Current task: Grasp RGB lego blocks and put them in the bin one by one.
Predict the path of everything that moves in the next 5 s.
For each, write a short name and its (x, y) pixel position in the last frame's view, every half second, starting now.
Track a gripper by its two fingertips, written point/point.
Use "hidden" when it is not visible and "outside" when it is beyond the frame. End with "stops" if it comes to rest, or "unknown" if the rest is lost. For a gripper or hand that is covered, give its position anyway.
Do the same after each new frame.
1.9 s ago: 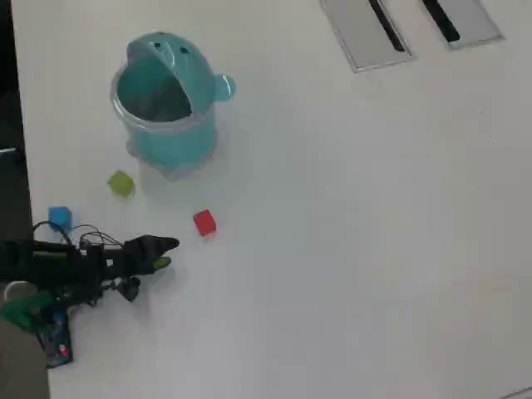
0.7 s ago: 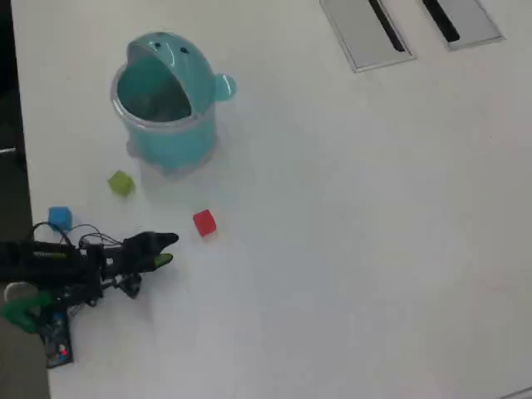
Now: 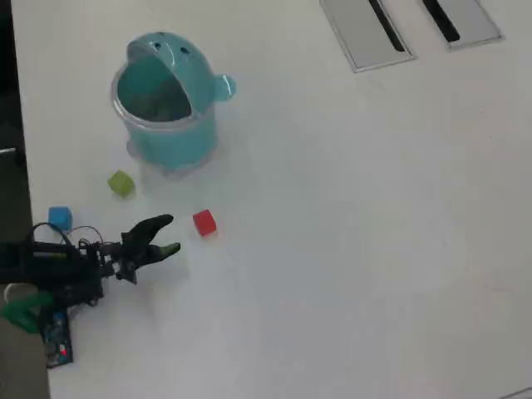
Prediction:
gripper: (175, 223)/(177, 240) (162, 207)/(170, 223) (162, 211)/(169, 227) (170, 211)/(178, 225) (186, 214)/(193, 228) (195, 217)/(201, 231) (204, 219)/(210, 232) (209, 221)/(213, 229) (204, 205)/(208, 214) (202, 208)/(209, 220) (207, 219)/(213, 232)

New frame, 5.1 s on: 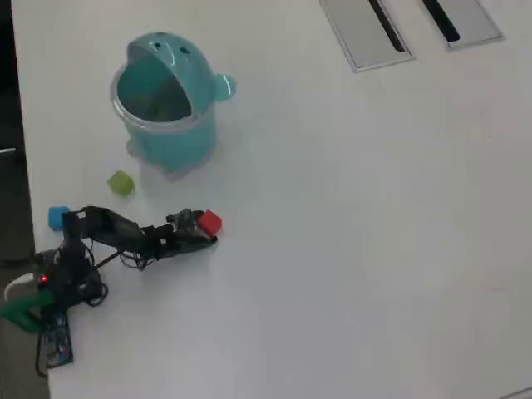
red block: (209, 223) (213, 223) (211, 216) (190, 190) (148, 148) (136, 126) (153, 122) (168, 120) stops
gripper: (207, 220)/(213, 233) (214, 219)/(220, 231) (214, 210)/(218, 218) (193, 182)/(198, 190) (151, 140)/(159, 147) (135, 101)/(145, 105) (150, 95)/(160, 98) (143, 90)/(155, 94) (132, 121)/(144, 126) (123, 153)/(135, 158) (113, 173)/(125, 177)

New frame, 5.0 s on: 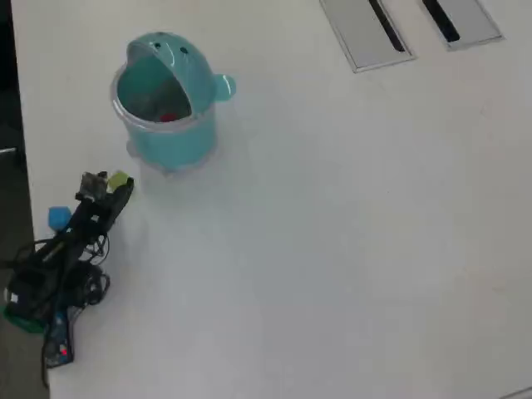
green block: (121, 184) (121, 184) (121, 184) (121, 183) (123, 179) (128, 175) stops
gripper: (113, 173)/(125, 177) (107, 179)/(119, 181) (105, 188)/(117, 190) (110, 182)/(121, 184) (116, 180)/(124, 181) (118, 179)/(118, 179) (114, 175)/(118, 176) (110, 173)/(117, 173) (115, 165)/(123, 165) (119, 173)/(131, 173) (123, 174)/(135, 174)

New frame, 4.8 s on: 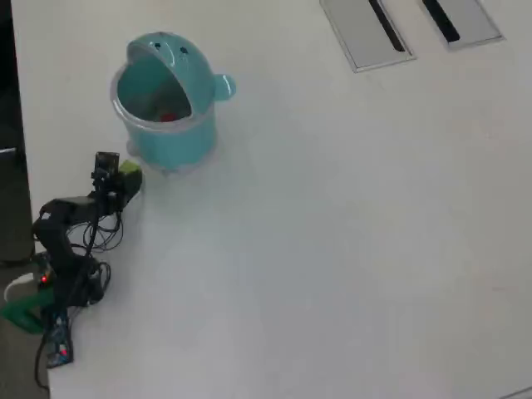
green block: (130, 172) (129, 172) (123, 171) (118, 164) (101, 120) (124, 97) (163, 102) (182, 111) stops
gripper: (121, 172)/(134, 172) (124, 172)/(136, 172) (120, 171)/(129, 171) (114, 162)/(123, 163) (98, 130)/(108, 133) (118, 89)/(128, 92) (139, 95)/(155, 98) (128, 108)/(143, 110) (121, 131)/(136, 133) (111, 149)/(126, 152) (101, 167)/(117, 169)

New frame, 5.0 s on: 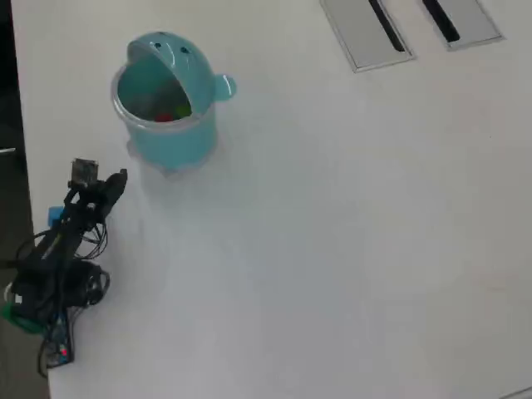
blue block: (60, 219) (60, 219) (60, 219) (60, 219) (61, 218) (62, 216) (63, 212) (65, 205) (65, 195) (69, 156) (91, 121)
gripper: (101, 167)/(117, 169) (85, 180)/(102, 179) (61, 192)/(78, 188) (50, 211)/(67, 205) (48, 220)/(64, 213) (51, 221)/(66, 215) (53, 218)/(65, 213) (56, 212)/(65, 208) (59, 195)/(69, 193) (60, 150)/(71, 149) (88, 110)/(99, 112)

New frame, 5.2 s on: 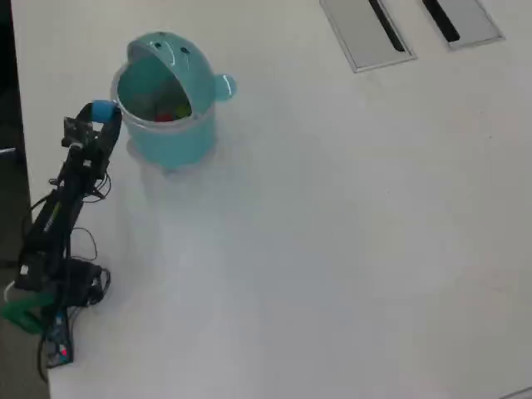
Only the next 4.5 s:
blue block: (103, 111) (120, 89) hidden hidden hidden hidden hidden hidden hidden hidden
gripper: (102, 102)/(112, 105) (133, 76)/(142, 79) (146, 72)/(162, 78) (139, 90)/(154, 95) (129, 100)/(146, 108) (117, 114)/(135, 124) (137, 125)/(154, 138) (151, 147)/(168, 160) (168, 181)/(181, 192) (163, 196)/(176, 206)

